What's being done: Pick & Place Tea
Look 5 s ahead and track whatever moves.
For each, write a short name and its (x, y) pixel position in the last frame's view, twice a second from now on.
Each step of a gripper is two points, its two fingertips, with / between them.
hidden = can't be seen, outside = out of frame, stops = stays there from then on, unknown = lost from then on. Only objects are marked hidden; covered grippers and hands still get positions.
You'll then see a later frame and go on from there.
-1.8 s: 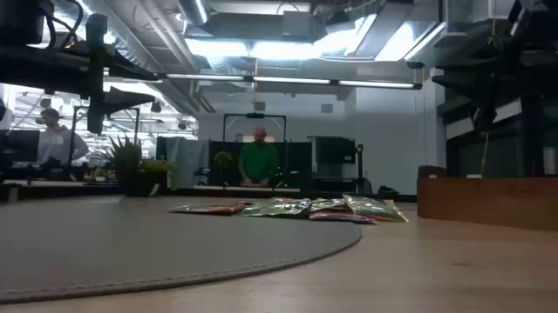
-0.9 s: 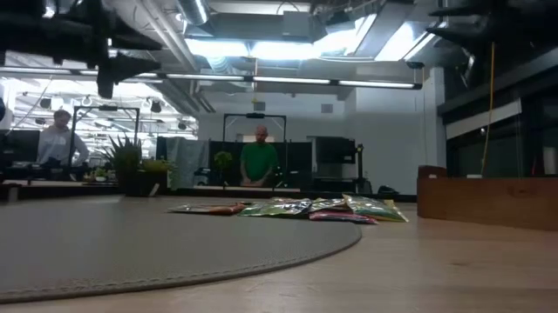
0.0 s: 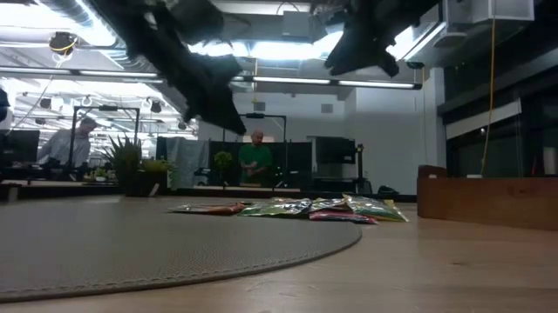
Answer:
orange tea packet: (266, 201) (266, 200) (266, 200) (266, 200) (266, 200) (266, 199) (266, 199) (265, 199) (258, 165) (250, 139) (243, 117)
robot's left gripper: (246, 137)/(247, 137) (257, 177)/(257, 177) (253, 213)/(253, 213) (255, 187)/(255, 187) (248, 199)/(248, 199) (248, 212)/(248, 212) (251, 211)/(251, 211) (255, 207)/(255, 206) (249, 143)/(251, 136) (236, 127)/(238, 106) (240, 112)/(239, 103)
robot's right gripper: (324, 73)/(329, 80) (292, 106)/(299, 114) (284, 138)/(292, 146) (288, 175)/(297, 181) (283, 169)/(291, 176) (280, 190)/(288, 196) (271, 193)/(283, 204) (275, 198)/(276, 198) (277, 162)/(277, 162) (258, 107)/(258, 108) (261, 108)/(261, 108)

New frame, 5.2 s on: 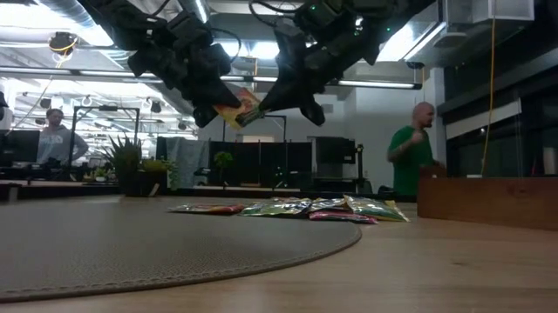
orange tea packet: (240, 109) (235, 63) (247, 16) (266, 7) (269, 12) (272, 17) (333, 40) (399, 68) (489, 119) (535, 161) (534, 173)
robot's left gripper: (239, 108)/(239, 107) (239, 56)/(239, 55) (252, 14)/(252, 13) (263, 12)/(263, 10) (267, 14)/(267, 13) (269, 23)/(269, 19) (267, 21)/(264, 2) (267, 28)/(264, 7) (268, 34)/(266, 13) stops
robot's right gripper: (264, 110)/(265, 112) (289, 70)/(293, 79) (287, 17)/(289, 28) (284, 15)/(286, 27) (284, 14)/(286, 25) (285, 20)/(285, 21) (315, 28)/(315, 28) (447, 38)/(447, 39) (553, 74)/(553, 74) outside (556, 150)/(556, 151)

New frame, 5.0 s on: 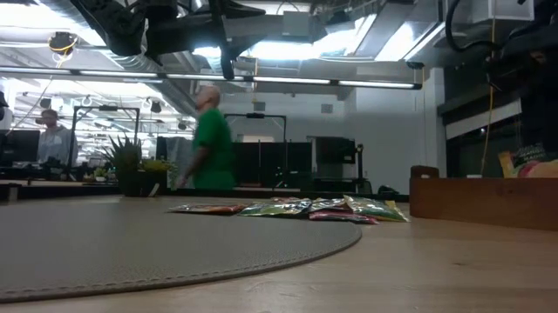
orange tea packet: (534, 173) (542, 188) stops
orange and red tea packet: (208, 209) (208, 209) (208, 209) (208, 209) (208, 209) (206, 207) (201, 203) (197, 200) (197, 201) (199, 203) (195, 180)
robot's left gripper: (268, 34)/(266, 14) (268, 34)/(266, 14) (269, 56)/(268, 37) (240, 104)/(242, 91) (200, 117)/(206, 105) (169, 139)/(178, 128) (150, 175)/(161, 164) (153, 190)/(169, 178) (169, 211)/(193, 189) (182, 200)/(183, 199) (177, 170)/(178, 170)
robot's right gripper: (556, 150)/(556, 151) (547, 146)/(555, 151) (476, 94)/(486, 109) (378, 69)/(384, 88) (297, 105)/(297, 107) (238, 156)/(239, 157) (235, 213)/(236, 214) (235, 220)/(236, 221) (235, 220)/(235, 221) (233, 219)/(234, 220) (229, 165)/(230, 169)

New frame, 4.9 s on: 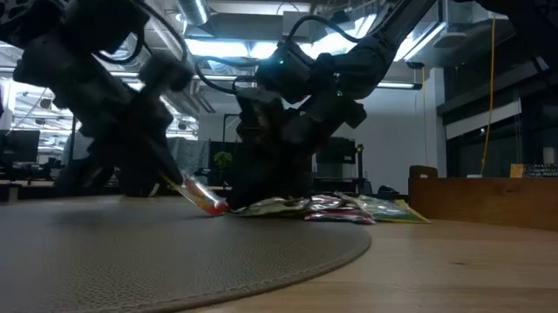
orange and red tea packet: (198, 194) (183, 125) (210, 79) (209, 76) (215, 68) (225, 61) (253, 59) (281, 58) (456, 78) (502, 86) (468, 82)
robot's left gripper: (180, 181)/(180, 181) (164, 117)/(165, 117) (191, 74)/(191, 74) (190, 71)/(190, 71) (194, 63)/(194, 63) (200, 61)/(200, 61) (201, 63)/(201, 61) (189, 52)/(186, 37) (195, 51)/(193, 39) (199, 57)/(198, 46) (210, 46)/(210, 35)
robot's right gripper: (232, 194)/(234, 198) (229, 65)/(229, 70) (225, 31)/(224, 51) (218, 24)/(218, 45) (218, 29)/(218, 49) (218, 32)/(219, 48) (220, 43)/(220, 44) (285, 41)/(285, 41) (436, 71)/(436, 71) (505, 101)/(505, 101) (454, 74)/(454, 75)

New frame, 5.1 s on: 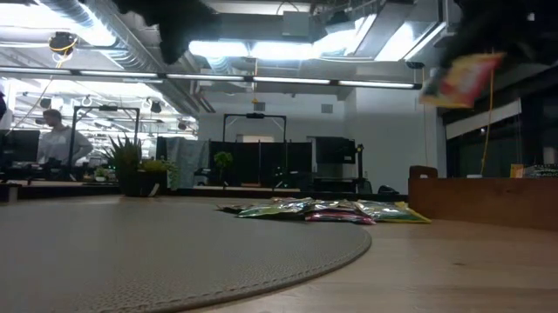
orange and red tea packet: (461, 81) (411, 53) (361, 26) (317, 3) (316, 1) hidden hidden (272, 2) stops
robot's left gripper: (226, 37)/(226, 24) (296, 25)/(296, 9) (309, 21)/outside (309, 11)/outside (306, 0)/outside (284, 3)/(284, 2) (239, 0)/outside (251, 9)/(251, 9) (248, 12)/(247, 11) (247, 7)/(246, 6) (248, 12)/(247, 6)
robot's right gripper: (436, 62)/(436, 63) (372, 6)/(373, 6) outside outside outside outside outside/(320, 6) (301, 1)/(304, 21) outside/(301, 13) (284, 1)/(287, 19) (286, 5)/(286, 6)

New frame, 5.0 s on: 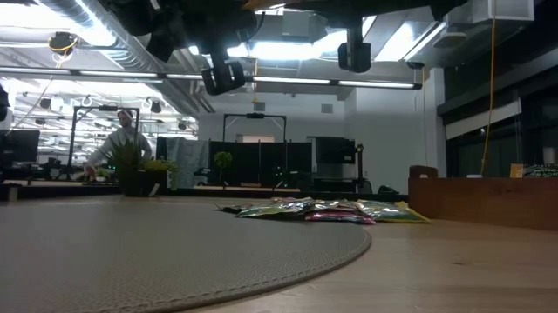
orange and red tea packet: (272, 1) (301, 2) (443, 23) (532, 83) (542, 126) (537, 153) (540, 168) (551, 181) (551, 181) (551, 181) (548, 176)
robot's left gripper: (248, 12)/(247, 6) (233, 5)/outside (242, 14)/outside (248, 20)/outside (252, 24)/outside (253, 25)/outside (253, 25)/outside (253, 26)/outside (253, 26)/outside (254, 29)/(248, 2) (253, 31)/(248, 4)
robot's right gripper: (286, 5)/(286, 6) outside (445, 16)/(445, 16) (531, 70)/(531, 71) (535, 111)/(535, 111) (526, 126)/(528, 127) (527, 124)/(531, 128) (536, 112)/(549, 120) outside outside outside

